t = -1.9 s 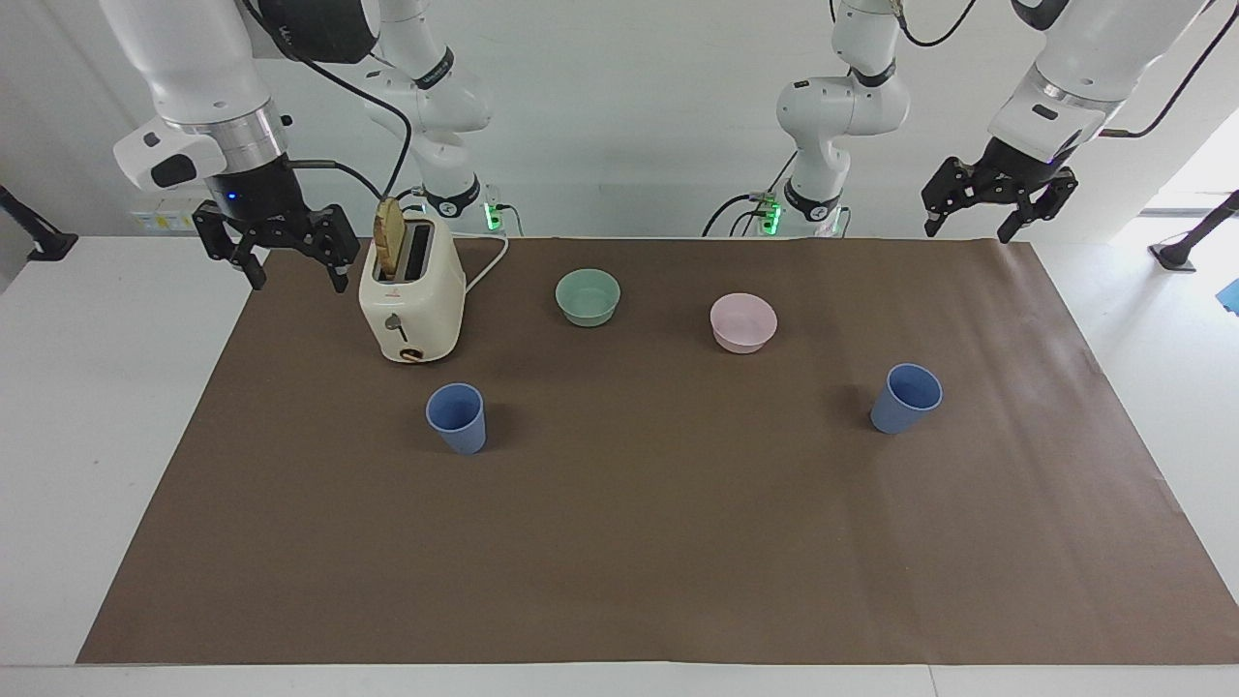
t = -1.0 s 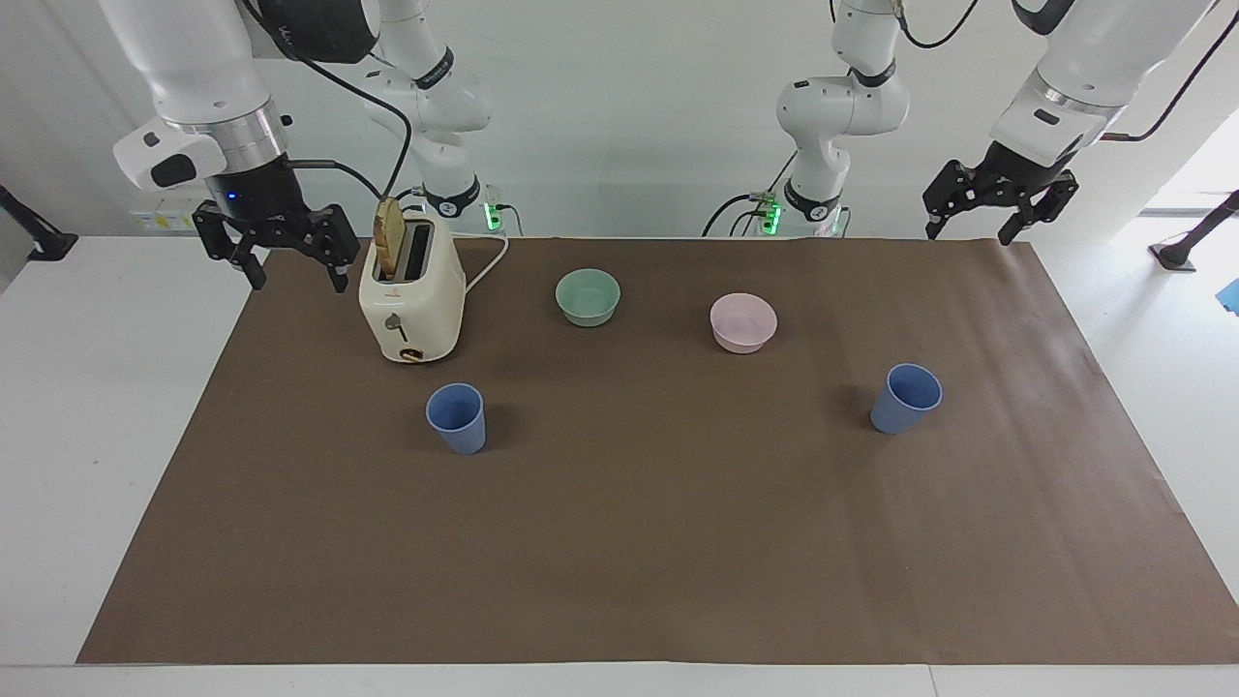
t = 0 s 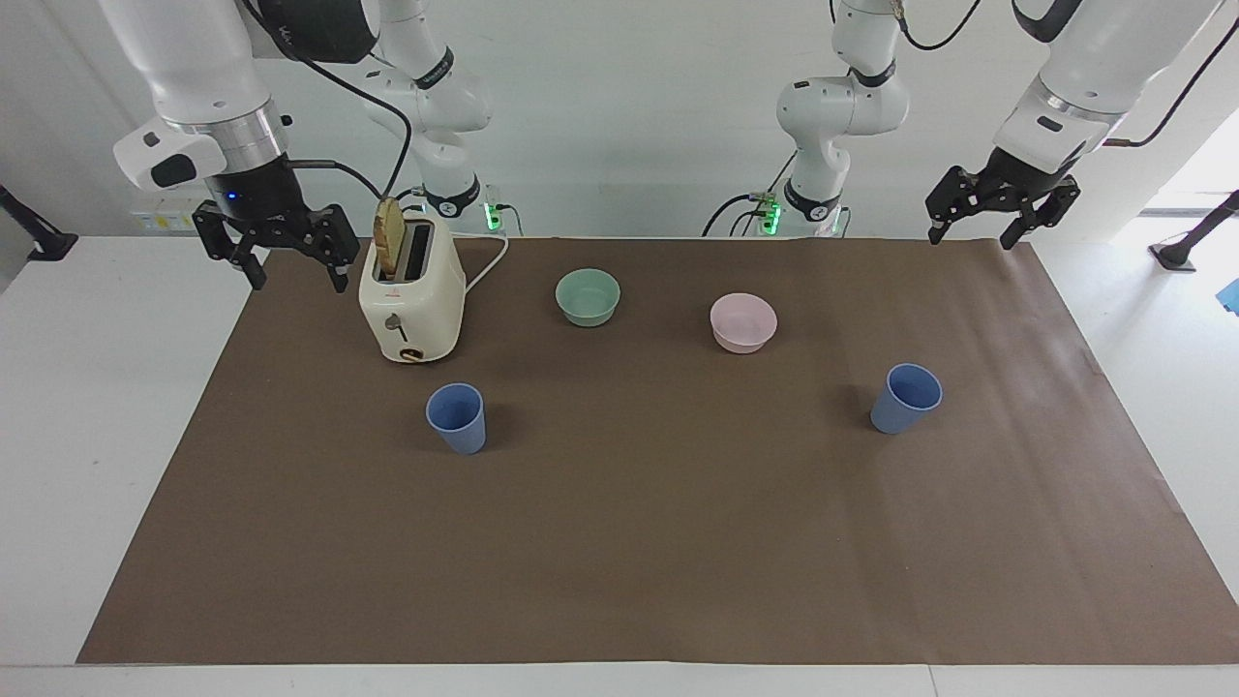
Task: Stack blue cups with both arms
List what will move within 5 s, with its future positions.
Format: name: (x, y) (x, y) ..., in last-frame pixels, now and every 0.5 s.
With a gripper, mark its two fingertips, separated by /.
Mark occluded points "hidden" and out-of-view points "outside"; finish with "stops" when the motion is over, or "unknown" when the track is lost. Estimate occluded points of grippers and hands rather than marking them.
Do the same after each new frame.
blue cup: (906, 397) (906, 397) (906, 397) (906, 397) (905, 394) (911, 382) (892, 370) (795, 356) (705, 366) (667, 384) (664, 391)
robot's left gripper: (938, 239)/(1005, 243) (972, 286)/(1034, 283) (950, 345)/(1005, 340) (917, 379)/(966, 374) (921, 384)/(939, 382) (941, 379)/(944, 379) (877, 351)/(880, 351) (810, 339)/(813, 338) (722, 358)/(725, 357) (685, 380)/(688, 379) (686, 391)/(688, 390)

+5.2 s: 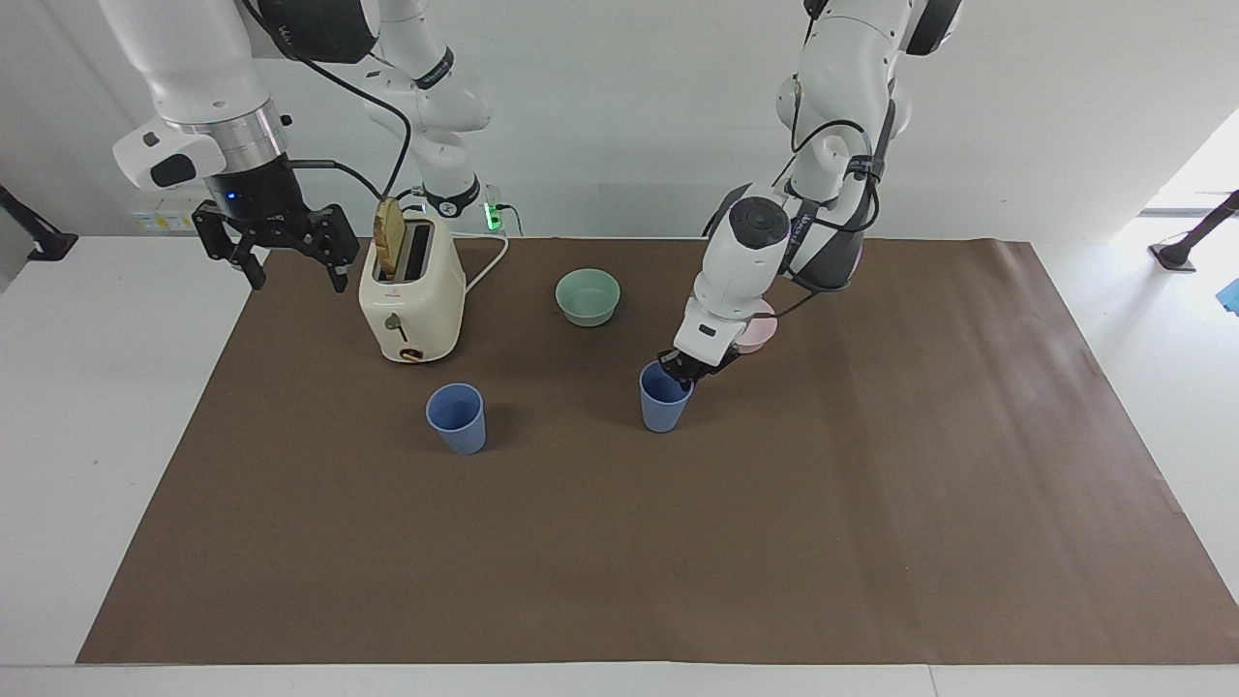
blue cup: (457, 418) (457, 418) (457, 418) (457, 418) (457, 418) (457, 418) (462, 419) (493, 402) (575, 360) (630, 349) (658, 356)
robot's left gripper: (686, 392)/(690, 392) (699, 394)/(738, 385) (792, 354)/(850, 345) (843, 314)/(904, 309) (900, 287)/(963, 286) (911, 280)/(976, 281) (916, 278)/(980, 279) (947, 228)/(1015, 229) (947, 221)/(1015, 222) stops
robot's right gripper: (261, 282)/(338, 285) (262, 282)/(338, 285) (297, 322)/(368, 324) (358, 395)/(421, 393) (387, 419)/(444, 415) (396, 418)/(451, 413) (429, 419)/(439, 418) (454, 407)/(457, 407) (543, 353)/(547, 354) (618, 336)/(621, 336) (639, 356)/(642, 355)

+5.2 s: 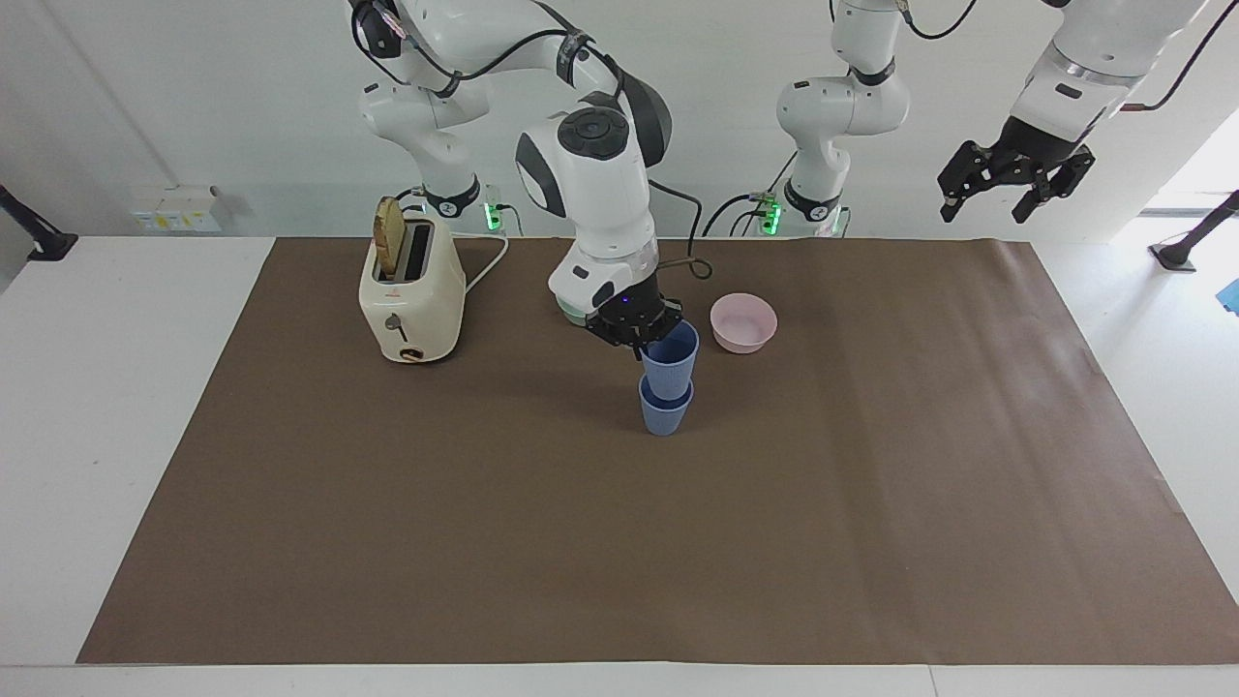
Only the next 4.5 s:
blue cup: (668, 358) (670, 362) (667, 373) (666, 387) stops
robot's right gripper: (641, 357)/(644, 357) (639, 366)/(642, 366) (639, 371)/(642, 371) (638, 381)/(641, 381) (632, 383)/(649, 382) (596, 383)/(646, 380) (462, 374)/(530, 369) (354, 340)/(427, 336) (297, 326)/(372, 323) (273, 307)/(349, 303)

